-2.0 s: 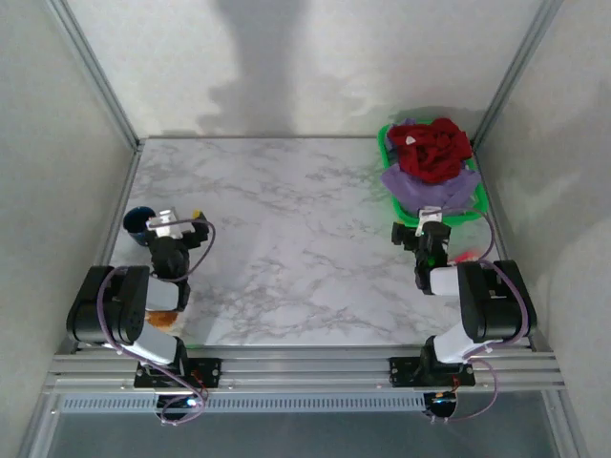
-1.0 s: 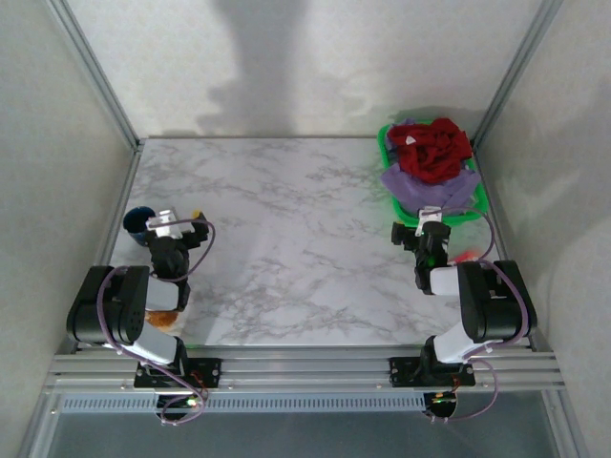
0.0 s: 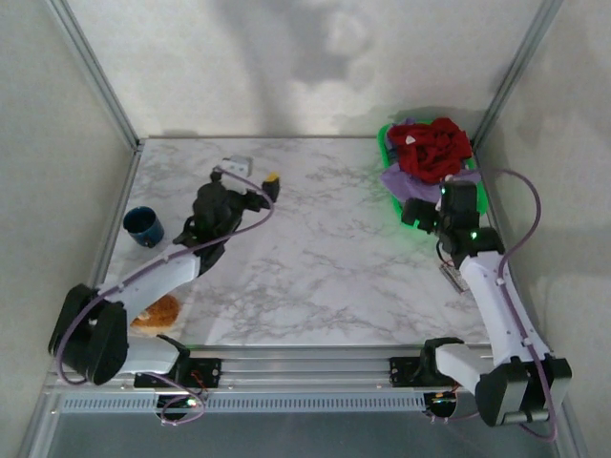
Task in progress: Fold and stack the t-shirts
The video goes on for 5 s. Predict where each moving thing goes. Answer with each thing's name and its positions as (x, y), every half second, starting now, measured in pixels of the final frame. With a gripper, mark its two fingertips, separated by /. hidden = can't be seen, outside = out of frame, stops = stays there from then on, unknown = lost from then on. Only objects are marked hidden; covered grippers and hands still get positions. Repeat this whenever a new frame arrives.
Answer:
red t-shirt: (431, 149) (431, 149) (431, 149) (431, 149) (430, 147) (424, 144) (398, 184) (387, 206) (387, 206) (385, 205) (383, 203)
left gripper: (239, 166)/(274, 176) (315, 162)/(340, 172) (319, 162)/(346, 171) (320, 165)/(349, 172) (317, 160)/(347, 166) (294, 141)/(326, 142) (243, 129)/(280, 127) (251, 176)/(278, 177) (311, 204)/(328, 219) (311, 209)/(324, 219) (311, 214)/(319, 219)
right gripper: (409, 200)/(449, 198) (410, 145)/(440, 146) (410, 135)/(434, 137) (411, 136)/(427, 139) (415, 126)/(420, 127) (405, 100)/(410, 98) (361, 151)/(365, 147) (319, 202)/(327, 196) (386, 209)/(408, 193) (391, 223)/(412, 207) (396, 237)/(417, 221)

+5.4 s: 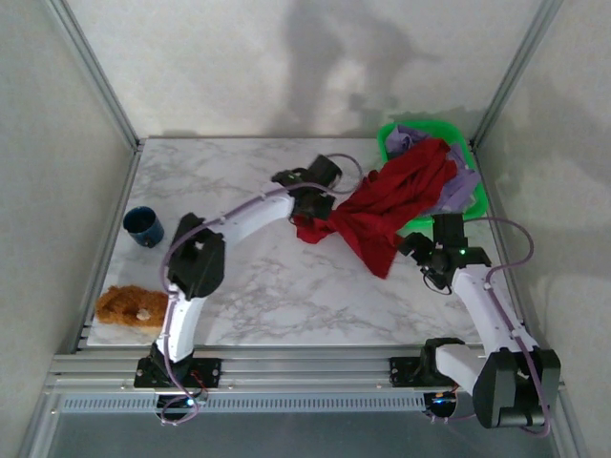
red t-shirt: (381, 202) (359, 195) (346, 190) (345, 190) (345, 190) (342, 188) (329, 182) (313, 190) (308, 193) stops
left gripper: (311, 218)/(315, 219) (282, 205)/(291, 219) (274, 211)/(286, 231) (293, 237)/(303, 254) (303, 247)/(310, 256) (288, 227)/(292, 231) (209, 166)/(213, 170) (190, 196)/(193, 200) (190, 204)/(193, 208) stops
right gripper: (400, 248)/(420, 232) (389, 235)/(411, 218) (384, 228)/(406, 210) (387, 233)/(409, 215) (389, 236)/(410, 217) (393, 233)/(414, 214) (393, 219)/(415, 200) (382, 197)/(403, 180) (372, 166)/(394, 154) (361, 159)/(384, 153) (355, 157)/(377, 156)

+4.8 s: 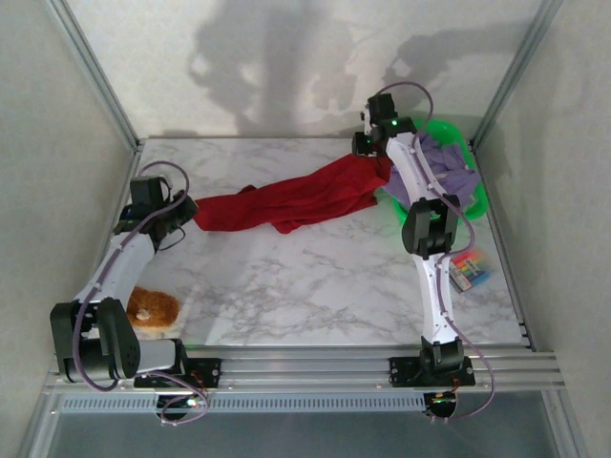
red t-shirt: (305, 194) (305, 194) (305, 195) (290, 176) (277, 159) (272, 150) (262, 158) (262, 187) (272, 191) (276, 172) (261, 131)
left gripper: (194, 201)/(197, 205) (194, 201)/(197, 205) (194, 201)/(197, 205) (172, 135)/(176, 138) (148, 73)/(153, 77) (107, 40)/(113, 43) (63, 37)/(69, 40) (94, 52)/(100, 57) (140, 73)/(145, 78) (151, 51)/(156, 56) (126, 0)/(132, 4)
right gripper: (355, 155)/(379, 153) (356, 160)/(371, 158) (356, 163)/(361, 162) (380, 130)/(385, 128) (409, 102)/(414, 98) (452, 94)/(457, 90) (465, 102)/(471, 98) (420, 108)/(425, 104) (390, 110)/(394, 106) (384, 86)/(388, 82) (386, 53)/(390, 49)

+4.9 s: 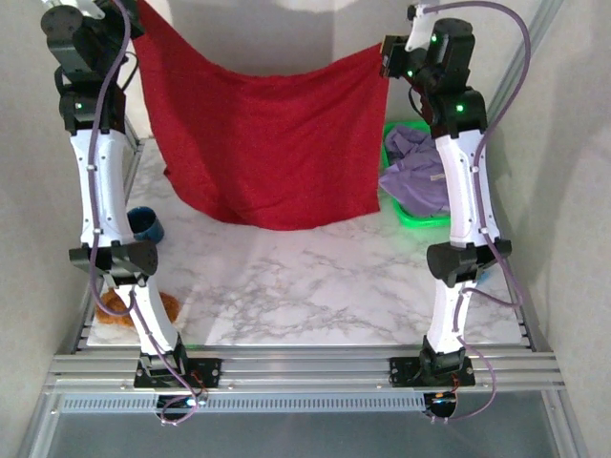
red t-shirt: (263, 135) (257, 114) (274, 158) (291, 202) (300, 230) (299, 232) (299, 232) (299, 232) (300, 234) (305, 241) (307, 248)
left gripper: (132, 0)/(137, 4) (104, 1)/(110, 6) (143, 92)/(152, 94) (182, 182)/(194, 183) (206, 200)/(223, 198) (217, 145)/(234, 145) (222, 154)/(238, 152) (228, 166)/(240, 164) (232, 178)/(236, 178) (235, 211)/(241, 213) (235, 230)/(247, 232)
right gripper: (381, 47)/(385, 43) (406, 77)/(411, 73) (394, 150)/(399, 145) (383, 222)/(388, 217) (375, 253)/(383, 242) (369, 224)/(382, 208) (368, 221)/(381, 205) (371, 221)/(383, 205) (372, 223)/(385, 206) (369, 228)/(382, 212) (361, 227)/(373, 211)

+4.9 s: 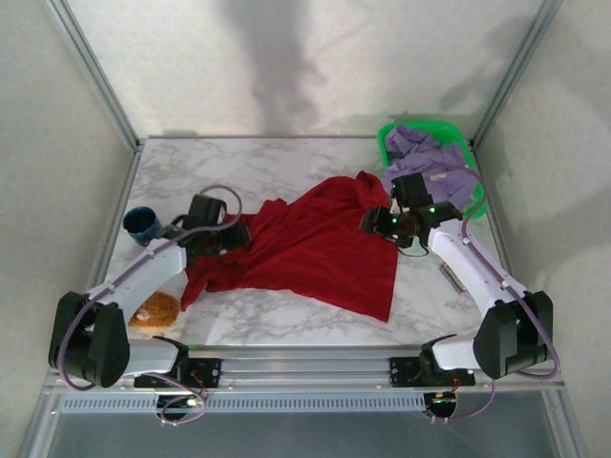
left gripper: (237, 236)/(248, 238) (229, 208)/(244, 208) (259, 220)/(273, 226) (262, 216)/(276, 221) (267, 215)/(280, 220) (266, 212)/(279, 218) (261, 216)/(274, 222) (265, 221)/(274, 226) (269, 225)/(273, 229) (291, 231)/(295, 234) (304, 245)/(309, 252)

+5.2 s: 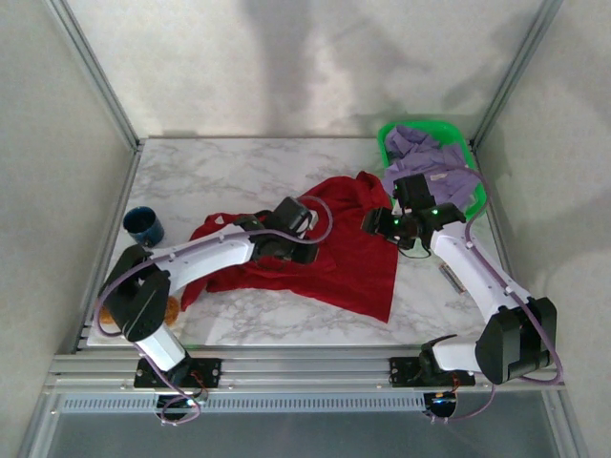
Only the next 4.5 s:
red t-shirt: (308, 249) (308, 249) (308, 249) (308, 249) (306, 248) (296, 244) (284, 238) (280, 248) (281, 252) (283, 253)
left gripper: (307, 251)/(313, 260) (334, 256)/(335, 269) (342, 264)/(341, 276) (339, 271)/(337, 275) (307, 232)/(308, 236) (242, 187)/(245, 191) (174, 149)/(177, 153) (177, 161)/(180, 165) (180, 170)/(183, 174) (181, 173)/(184, 177)
right gripper: (363, 228)/(375, 212) (373, 227)/(386, 211) (376, 231)/(389, 215) (376, 231)/(389, 215) (373, 235)/(386, 221) (350, 242)/(366, 237) (318, 253)/(335, 259) (301, 282)/(317, 285) (322, 219)/(339, 222) (336, 177)/(354, 181)

